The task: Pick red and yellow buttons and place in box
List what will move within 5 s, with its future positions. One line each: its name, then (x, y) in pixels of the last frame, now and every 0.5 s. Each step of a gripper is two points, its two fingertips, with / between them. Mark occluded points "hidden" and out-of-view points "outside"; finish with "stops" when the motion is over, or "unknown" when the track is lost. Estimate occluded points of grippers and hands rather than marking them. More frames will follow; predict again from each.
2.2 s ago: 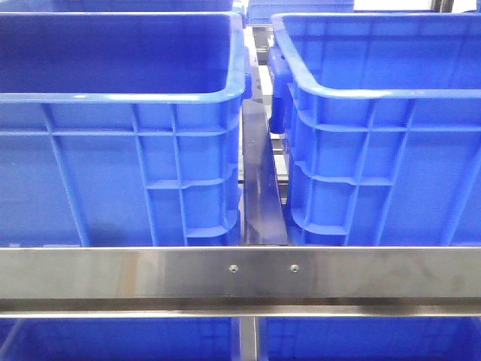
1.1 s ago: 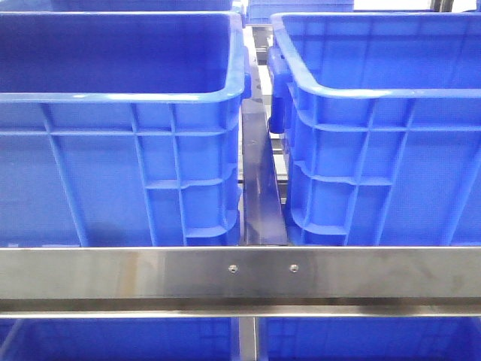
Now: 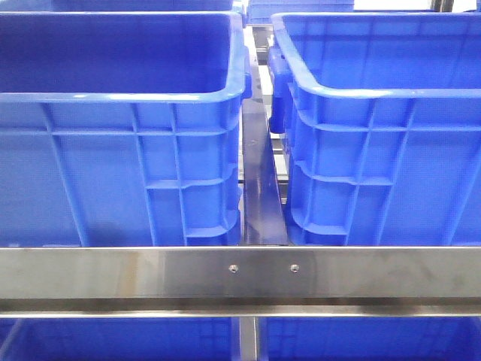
yellow push button: hidden hidden hidden hidden hidden (98, 41) (234, 9) (279, 33) (288, 38) (288, 38) (288, 33)
left gripper: outside outside (1, 134)/(20, 129) (18, 110)/(27, 101) (39, 80)/(35, 66) (108, 47)/(96, 33) (250, 11)/(234, 2) (290, 43)/(276, 23) (298, 50)/(284, 27) (298, 49)/(284, 27) (299, 45)/(284, 23)

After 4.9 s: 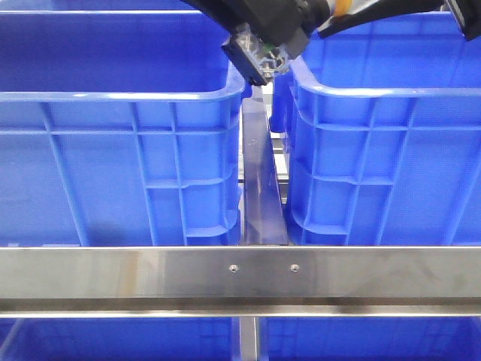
yellow push button: (288, 38) (289, 17) (408, 3) (415, 51) (396, 85) (387, 96) stops
left gripper: (298, 49)/(284, 27) (303, 29)/(286, 8) outside outside outside outside outside outside outside (107, 15)/(163, 17) (43, 39)/(109, 31)
right gripper: (319, 34)/(325, 0) (323, 15)/(328, 0) outside (431, 40)/(409, 35) (406, 77)/(382, 71) (395, 88)/(372, 82) (399, 83)/(369, 80) (402, 77)/(365, 77) outside outside outside

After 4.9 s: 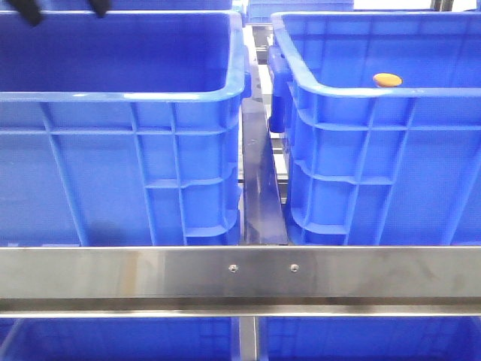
red push button: hidden hidden hidden hidden hidden (223, 2) (266, 2) (270, 2) (288, 4) (411, 18) (473, 76)
left gripper: (36, 24)/(101, 17) (72, 96)/(140, 90) (94, 143)/(147, 137) (100, 135)/(130, 130) outside outside outside outside outside (229, 11)/(234, 0) (228, 15)/(236, 2)
right gripper: outside outside outside outside outside outside outside outside outside (458, 6)/(439, 1) (479, 60)/(462, 53)

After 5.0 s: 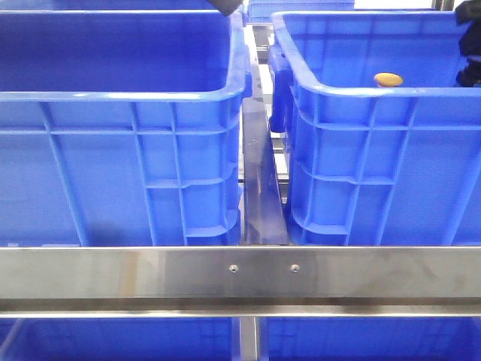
red push button: (473, 76) hidden hidden hidden hidden (458, 102) stops
right gripper: (479, 60)/(462, 53) (466, 90)/(443, 85) (470, 90)/(440, 85) outside outside outside outside outside outside outside outside

